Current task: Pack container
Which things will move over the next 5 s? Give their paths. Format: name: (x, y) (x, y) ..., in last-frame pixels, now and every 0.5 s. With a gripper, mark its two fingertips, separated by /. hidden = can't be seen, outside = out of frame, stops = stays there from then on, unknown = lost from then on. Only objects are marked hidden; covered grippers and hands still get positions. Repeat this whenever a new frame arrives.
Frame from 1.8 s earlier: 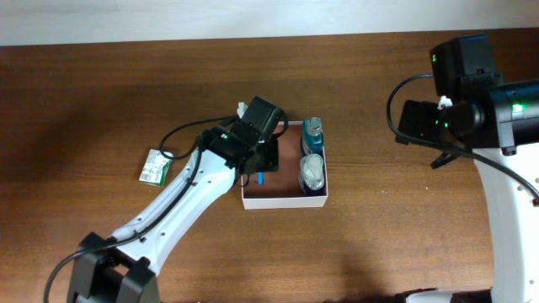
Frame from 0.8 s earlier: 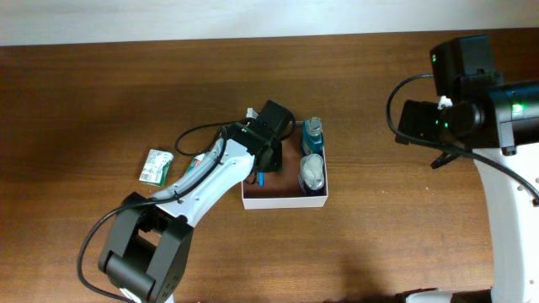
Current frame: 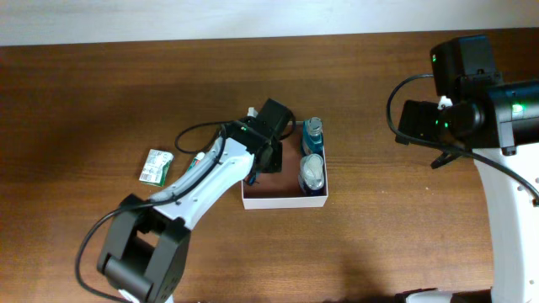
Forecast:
Colgate toothpaste tube: (186, 178) hidden (186, 178) (186, 178) (186, 178) (190, 179) (211, 166) (252, 150) (271, 159) (259, 163) (258, 167)
blue and white toothbrush: hidden (198, 187) (198, 187) (198, 187) (200, 188) (209, 190) (221, 192) stops
robot's left gripper: (257, 159)/(267, 159) (194, 140)/(216, 141) (177, 155)/(193, 156) (187, 163)/(202, 165) (191, 168)/(205, 170) (196, 168)/(201, 169) (206, 139)/(209, 139) (269, 138)/(271, 138) (271, 141)/(273, 141) (258, 148)/(260, 148) (255, 151)/(258, 151)

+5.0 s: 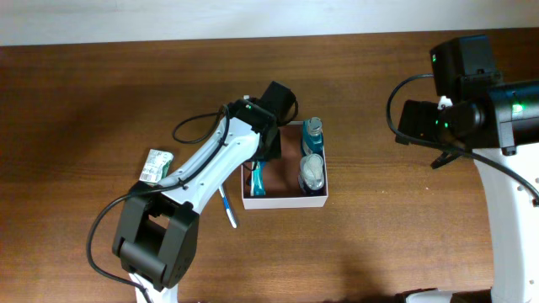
blue and white toothbrush: (221, 192) (221, 192) (221, 192) (221, 192) (221, 192) (221, 192) (220, 193) (219, 194) (220, 174) (227, 162) (244, 164)
robot's left gripper: (255, 151)/(258, 151) (242, 150)/(259, 149) (202, 149)/(217, 146) (206, 180)/(219, 175) (214, 193)/(226, 188) (212, 189)/(223, 185) (215, 188)/(221, 186) (215, 189)/(217, 188) (208, 175)/(210, 175) (241, 141)/(243, 141) (264, 144)/(267, 144)

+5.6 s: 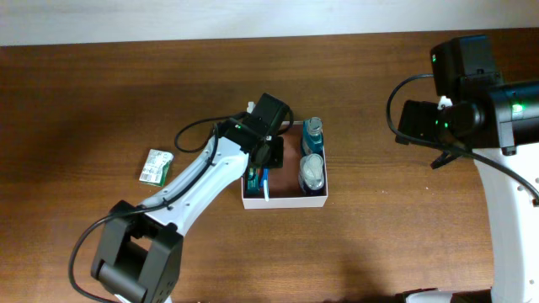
green and white soap packet: (156, 167) (156, 167) (156, 167) (156, 167) (156, 167) hidden (156, 167) (157, 168) (172, 168) (199, 167) (202, 166)
robot's left gripper: (264, 155)/(267, 155) (264, 153)/(266, 154) (263, 150)/(265, 150) (261, 155)/(263, 155) (256, 151)/(271, 151) (159, 133)/(184, 131) (132, 153)/(171, 152) (148, 165)/(184, 170) (166, 168)/(193, 170) (196, 164)/(222, 169) (197, 166)/(212, 167)

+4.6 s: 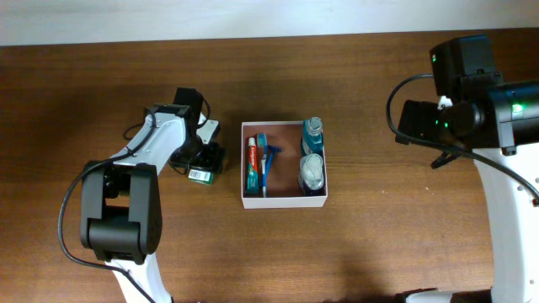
green and white soap packet: (202, 167) (202, 165) (219, 146) (247, 136) (268, 149) (262, 159) (259, 171) stops
robot's left gripper: (194, 165)/(220, 169) (197, 167)/(212, 168) (197, 139)/(213, 138) (247, 135)/(264, 135) (260, 152)/(276, 152) (256, 156)/(271, 156) (253, 156)/(273, 156) (253, 136)/(274, 136) (155, 129)/(196, 119) stops

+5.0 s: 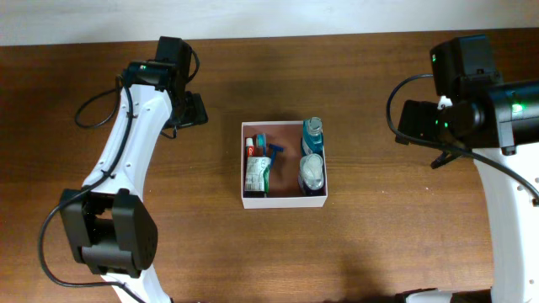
robot's left gripper: (152, 129)/(193, 119) (152, 130)/(193, 119) (152, 129)/(192, 119) (152, 129)/(192, 119) (152, 129)/(192, 119) (152, 129)/(192, 119) (152, 129)/(192, 119) (152, 129)/(192, 119) (132, 116)/(178, 100) (92, 197)/(144, 175) (111, 203)/(153, 186)
robot's right gripper: (410, 131)/(466, 142) (451, 151)/(514, 171) (440, 176)/(487, 193) (402, 168)/(440, 173) (387, 174)/(425, 177) (374, 183)/(415, 182) stops

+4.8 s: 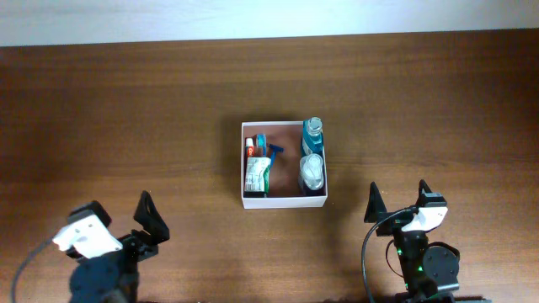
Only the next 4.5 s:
robot's left gripper: (102, 215)/(147, 195) (119, 196)/(161, 183) (131, 193)/(177, 189) stops

